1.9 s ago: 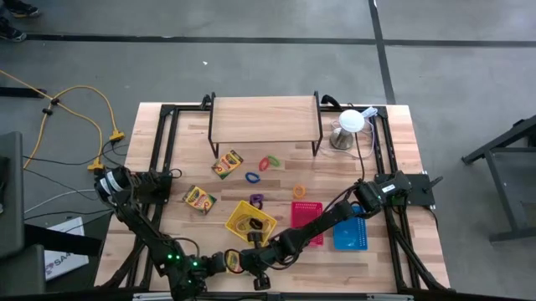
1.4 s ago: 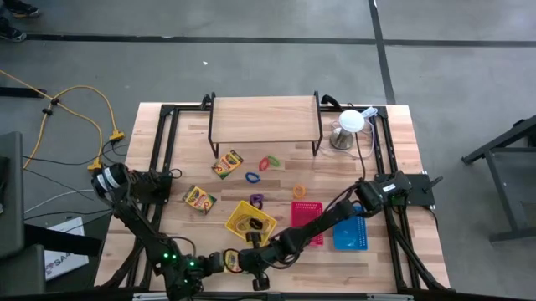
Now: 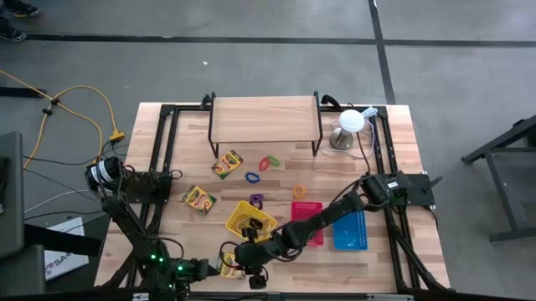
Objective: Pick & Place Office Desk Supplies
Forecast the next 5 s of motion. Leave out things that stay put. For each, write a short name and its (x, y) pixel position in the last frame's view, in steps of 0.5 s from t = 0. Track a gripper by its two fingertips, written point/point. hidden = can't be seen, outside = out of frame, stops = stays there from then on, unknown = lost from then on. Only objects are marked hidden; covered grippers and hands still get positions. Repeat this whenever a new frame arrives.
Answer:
yellow crayon box: (232, 265) (230, 265) (230, 263) (230, 262) (228, 262) (226, 265) (224, 271) (226, 273) (227, 274) (229, 278) (230, 278)
robot's left gripper: (218, 275)/(218, 275) (218, 276)/(218, 276) (219, 274)/(219, 274) (220, 273)/(220, 273) (221, 274)/(221, 274) (222, 275)/(222, 275) (219, 285)/(219, 285) (222, 285)/(222, 285) stops
robot's right gripper: (236, 268)/(235, 260) (233, 258)/(232, 251) (231, 251)/(230, 244) (231, 252)/(229, 246) (231, 250)/(228, 244) (232, 252)/(229, 245) (234, 261)/(231, 255) (232, 266)/(229, 260) (234, 271)/(230, 265) (236, 275)/(233, 271) (236, 275)/(235, 273)

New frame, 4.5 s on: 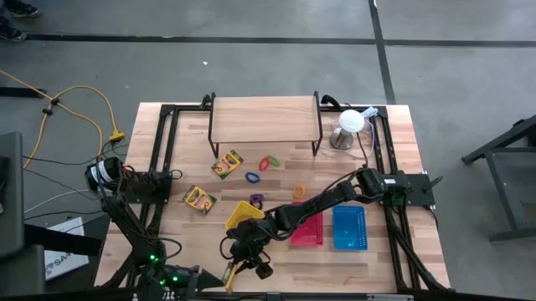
yellow crayon box: (229, 278) (230, 278) (231, 279) (231, 279) (238, 277) (245, 275) (252, 273) (270, 248) (289, 226) (301, 218) (304, 220)
robot's left gripper: (224, 285)/(224, 285) (224, 285)/(224, 285) (225, 284)/(225, 283) (225, 283)/(225, 282) (226, 280)/(225, 279) (230, 269)/(229, 268) (232, 262)/(231, 262) (232, 259)/(231, 260) (234, 257)/(233, 258) (236, 253)/(235, 254) (238, 250)/(237, 252)
robot's right gripper: (236, 275)/(233, 271) (236, 275)/(235, 273) (236, 275)/(235, 273) (236, 274)/(235, 272) (239, 273)/(239, 272) (246, 273)/(245, 273) (259, 266)/(258, 265) (277, 251)/(277, 250) (298, 217)/(298, 216) (311, 210)/(312, 209) (313, 220)/(313, 219)

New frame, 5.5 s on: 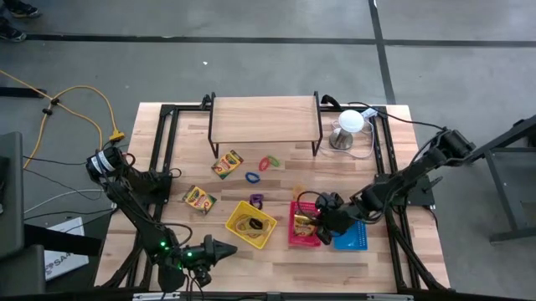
robot's left gripper: (238, 250)/(237, 252) (237, 252)/(237, 254) (237, 252)/(237, 254) (237, 252)/(237, 254) (237, 252)/(237, 254) (237, 251)/(237, 253) (237, 250)/(237, 252) (236, 238)/(237, 242) (232, 230)/(233, 236) (218, 219)/(217, 225) (203, 213)/(203, 219)
robot's right gripper: (311, 223)/(312, 222) (310, 226)/(311, 224) (310, 227)/(313, 222) (310, 227)/(313, 221) (312, 230)/(316, 224) (314, 233)/(318, 228) (313, 225)/(316, 221) (304, 217)/(306, 211) (292, 198)/(294, 191) (290, 192)/(293, 185) (287, 196)/(289, 189)

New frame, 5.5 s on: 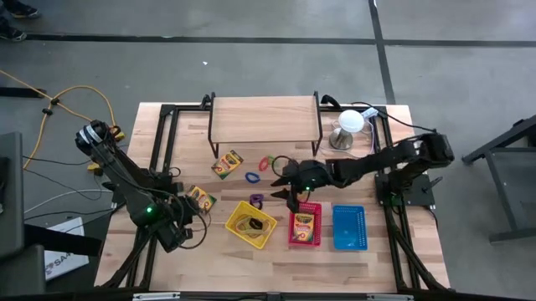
yellow crayon box: (199, 200) (199, 200) (199, 200) (199, 200) (199, 200) (200, 199) (203, 199) (209, 196) (215, 192) stops
robot's left gripper: (195, 205)/(196, 211) (193, 210)/(194, 215) (195, 209)/(197, 215) (195, 210)/(197, 215) (199, 207)/(200, 213) (200, 208)/(201, 214) (200, 207)/(200, 213) (209, 201)/(209, 206) (219, 196)/(220, 201) stops
robot's right gripper: (270, 196)/(271, 188) (250, 193)/(249, 184) (252, 193)/(252, 185) (251, 193)/(251, 185) (251, 193)/(251, 185) (252, 197)/(252, 189) (254, 211)/(253, 202) stops

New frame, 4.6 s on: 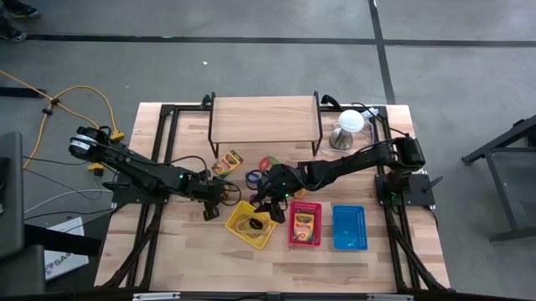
yellow crayon box: (217, 191) (217, 190) (216, 189) (216, 189) (216, 189) (216, 189) (216, 189) (217, 189) (219, 188) (226, 189) (233, 190)
robot's left gripper: (220, 196)/(221, 201) (220, 195)/(221, 201) (202, 184)/(205, 188) (199, 183)/(202, 186) (202, 184)/(205, 187) (202, 186)/(205, 189) (204, 186)/(207, 189) (206, 187)/(209, 190) (207, 187)/(210, 189) (212, 188)/(215, 191) (219, 189)/(222, 192)
robot's right gripper: (254, 212)/(253, 203) (254, 212)/(253, 203) (253, 209)/(252, 200) (253, 209)/(252, 200) (251, 205)/(251, 197) (248, 202)/(247, 194) (245, 192)/(245, 184) (244, 192)/(245, 186) (245, 192)/(248, 189) (251, 192)/(254, 189) (253, 190)/(256, 187)

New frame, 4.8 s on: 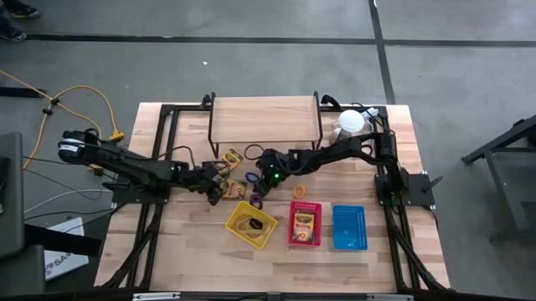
yellow crayon box: (232, 190) (234, 190) (239, 186) (242, 186) (243, 186) (242, 186) (242, 186) (242, 186) (242, 186) (242, 186) (244, 182)
robot's left gripper: (217, 189)/(220, 192) (221, 187)/(224, 190) (227, 185)/(230, 188) (233, 186)/(235, 189) (235, 186)/(237, 189) (236, 186)/(238, 189) (236, 186)/(238, 189) (236, 187)/(238, 190) (236, 187)/(238, 191) (236, 185)/(237, 189) (232, 181)/(234, 185)

